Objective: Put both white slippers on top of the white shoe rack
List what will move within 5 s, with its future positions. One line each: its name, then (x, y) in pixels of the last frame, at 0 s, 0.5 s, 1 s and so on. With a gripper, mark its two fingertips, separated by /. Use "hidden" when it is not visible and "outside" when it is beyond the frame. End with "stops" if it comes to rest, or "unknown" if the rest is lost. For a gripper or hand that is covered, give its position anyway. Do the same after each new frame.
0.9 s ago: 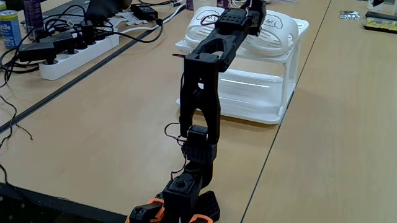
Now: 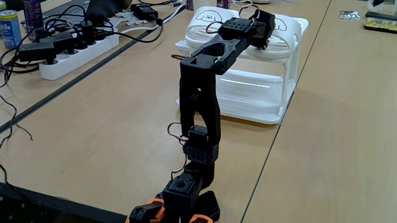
white slipper with dog drawing: (275, 35) (275, 35) (275, 35) (276, 32) (268, 22) (261, 18) (257, 19) (258, 26) (257, 32) stops
gripper: (274, 30)/(269, 41) (274, 24)/(269, 35) (272, 20)/(267, 32) (273, 21)/(270, 28) (268, 11)/(267, 12) (262, 6)/(261, 7) (253, 6)/(253, 8) (257, 12)/(255, 17) (257, 17)/(252, 29) (255, 20)/(250, 32) (261, 21)/(256, 33)

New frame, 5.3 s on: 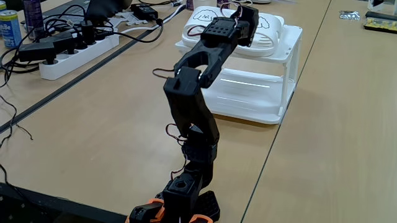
gripper: (257, 21)/(256, 22) (246, 44)/(245, 44) (243, 51)/(243, 52) (243, 53)/(243, 54) (243, 49)/(243, 50) (240, 63)/(240, 64) (237, 44)/(237, 45) (213, 3)/(213, 3) (182, 35)/(182, 34) (180, 39)/(180, 38) (180, 39)/(180, 38)

